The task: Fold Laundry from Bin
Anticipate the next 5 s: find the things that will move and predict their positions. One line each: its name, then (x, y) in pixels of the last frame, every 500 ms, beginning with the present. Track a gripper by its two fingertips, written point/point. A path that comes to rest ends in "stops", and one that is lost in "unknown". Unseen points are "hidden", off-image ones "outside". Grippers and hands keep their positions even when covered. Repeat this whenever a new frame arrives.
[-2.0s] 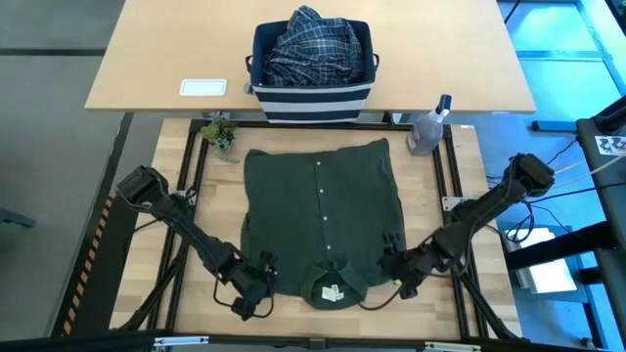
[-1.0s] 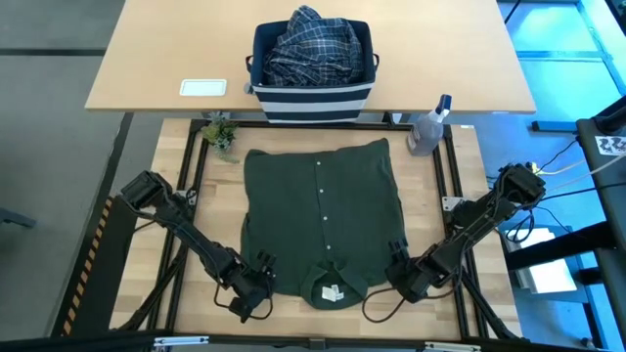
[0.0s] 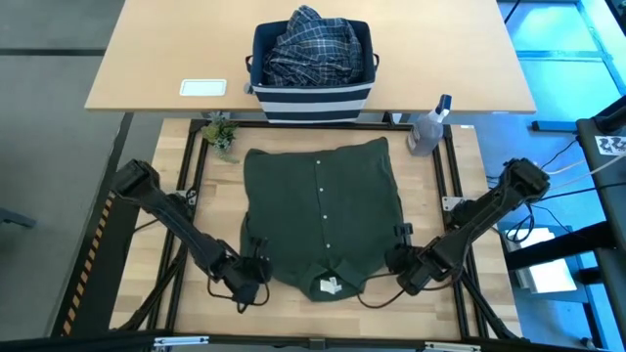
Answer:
dark green button-up shirt: (323, 216) (322, 196) (319, 184) (318, 203) (316, 219) (315, 231) (314, 236) (314, 236) (314, 236) (311, 235) (303, 235)
robot's left gripper: (271, 268)/(271, 268) (265, 219)/(265, 219) (253, 190)/(253, 190) (247, 243)/(247, 243) (243, 290)/(243, 292) (247, 293)/(245, 301) (264, 250)/(263, 260) (272, 191)/(274, 199) (307, 221)/(306, 228) (320, 256)/(318, 263) (287, 265)/(286, 271)
robot's right gripper: (389, 252)/(389, 252) (386, 214)/(386, 214) (391, 181)/(391, 181) (386, 227)/(386, 227) (379, 277)/(379, 277) (382, 287)/(381, 286) (379, 288)/(376, 276) (358, 237)/(358, 226) (372, 225)/(374, 215) (388, 242)/(390, 232) (388, 242)/(390, 232)

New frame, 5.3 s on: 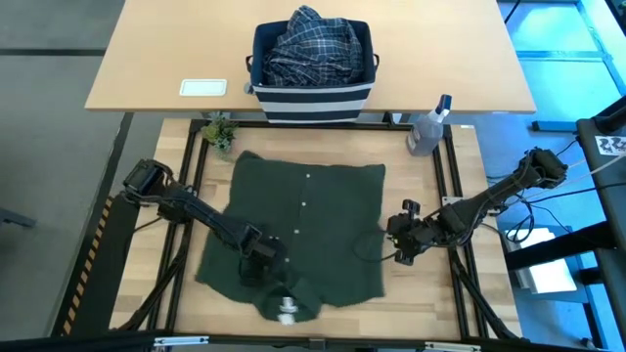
dark green button-up shirt: (298, 235) (292, 231) (288, 228) (288, 228) (288, 228) (288, 228) (288, 228) (288, 228) (288, 228) (280, 225) (270, 223)
robot's left gripper: (259, 255)/(258, 261) (283, 244)/(282, 251) (301, 290)/(298, 296) (303, 298)/(296, 310) (307, 289)/(300, 301) (302, 290)/(302, 290) (303, 290)/(303, 290) (302, 291)/(302, 291) (303, 293)/(303, 293) (305, 300)/(305, 300) (284, 286)/(284, 286)
robot's right gripper: (387, 237)/(388, 227) (380, 215)/(383, 205) (373, 213)/(376, 203) (369, 213)/(372, 203) (368, 212)/(371, 202) (369, 220)/(371, 209) (373, 246)/(372, 236) (370, 246)/(367, 237) (362, 238)/(362, 237) (338, 220)/(338, 220) (318, 187)/(318, 187)

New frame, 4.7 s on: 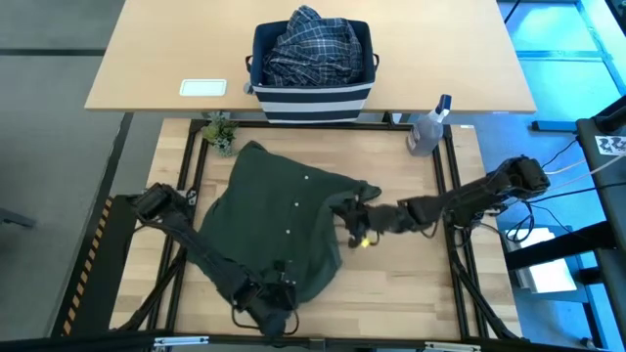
dark green button-up shirt: (277, 224) (266, 223) (262, 220) (264, 221) (265, 222) (267, 223) (268, 223) (268, 223) (268, 223) (277, 223) (288, 233)
robot's left gripper: (298, 296)/(298, 296) (274, 280)/(274, 280) (253, 268)/(253, 268) (247, 266)/(251, 271) (260, 259)/(264, 267) (276, 260)/(278, 269) (282, 268)/(283, 277) (280, 273)/(282, 282) (274, 273)/(276, 282) (268, 281)/(268, 282) (257, 293)/(257, 293)
robot's right gripper: (329, 206)/(329, 206) (315, 184)/(315, 184) (308, 188)/(308, 188) (307, 188)/(308, 184) (311, 186)/(311, 180) (326, 193)/(326, 186) (354, 204)/(355, 197) (360, 208)/(362, 202) (362, 211)/(363, 205) (378, 194)/(378, 194) (392, 177)/(392, 177)

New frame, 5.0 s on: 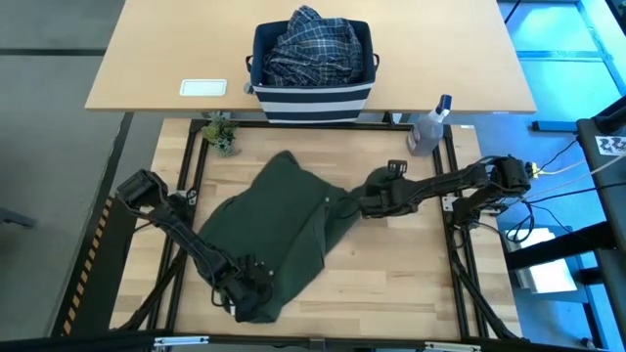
dark green button-up shirt: (288, 233) (289, 233) (288, 232) (287, 233) (287, 233) (287, 232) (289, 231) (291, 230) (296, 225) stops
robot's left gripper: (257, 293)/(257, 293) (263, 283)/(263, 283) (255, 276)/(255, 282) (223, 290)/(222, 296) (217, 279)/(215, 285) (222, 274)/(215, 288) (234, 272)/(228, 282) (251, 268)/(251, 268) (264, 257)/(264, 258) (271, 248)/(271, 248) (274, 247)/(274, 247)
robot's right gripper: (392, 177)/(392, 177) (396, 180)/(396, 179) (369, 197)/(371, 185) (359, 207)/(360, 195) (355, 208)/(356, 196) (354, 208)/(355, 196) (352, 208)/(353, 197) (345, 217)/(346, 205) (321, 277)/(317, 265) (315, 286)/(310, 276) (313, 268)/(309, 258)

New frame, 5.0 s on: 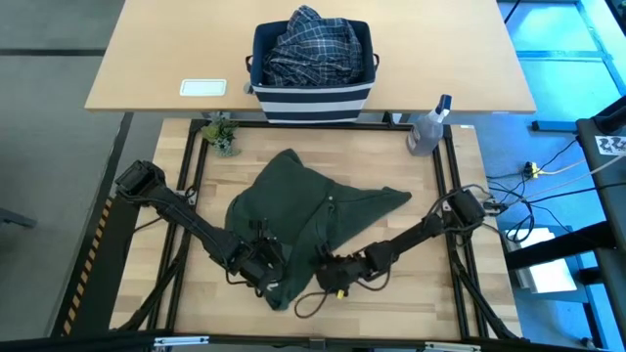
dark green button-up shirt: (297, 222) (305, 217) (313, 210) (324, 197) (313, 171) (302, 157) (277, 178) (249, 187) (249, 183) (261, 182) (265, 182)
robot's left gripper: (274, 247)/(274, 247) (272, 245)/(272, 245) (269, 223)/(269, 223) (260, 186)/(260, 186) (220, 129)/(220, 129) (218, 113)/(218, 113) (229, 123)/(229, 123) (231, 110)/(231, 110) (249, 104)/(249, 104) (272, 105)/(272, 105) (276, 104)/(276, 104)
robot's right gripper: (313, 268)/(309, 258) (312, 248)/(312, 247) (338, 220)/(338, 220) (379, 170)/(379, 170) (395, 133)/(395, 133) (389, 125)/(389, 125) (363, 153)/(372, 140) (325, 180)/(333, 163) (300, 191)/(309, 174) (291, 195)/(300, 178) (275, 191)/(285, 176)

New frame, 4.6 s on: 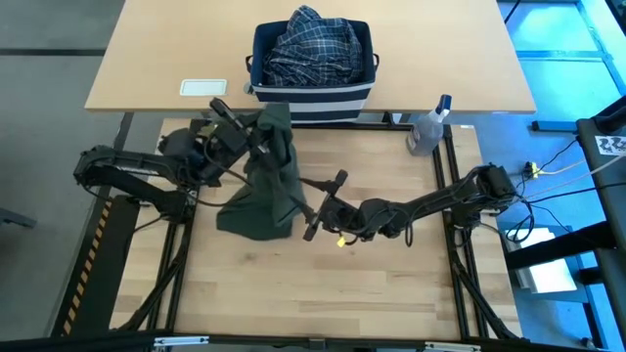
dark green button-up shirt: (263, 182) (265, 181) (267, 181) (277, 178) (300, 166) (315, 147) (317, 131) (319, 115) (324, 150) (326, 185) (328, 211)
robot's left gripper: (276, 106)/(276, 106) (276, 104)/(276, 104) (277, 107)/(277, 107) (258, 105)/(258, 105) (253, 114)/(253, 114) (254, 100)/(254, 100) (240, 71)/(240, 71) (248, 82)/(248, 82) (271, 133)/(271, 133) (267, 196)/(267, 196) (272, 260)/(272, 261)
robot's right gripper: (288, 194)/(298, 177) (273, 191)/(283, 176) (279, 172)/(288, 162) (308, 160)/(308, 160) (362, 128)/(362, 128) (376, 86)/(376, 86) (392, 57)/(392, 57) (397, 66)/(397, 66) (401, 108)/(401, 108) (378, 176)/(378, 176) (377, 234)/(377, 234)

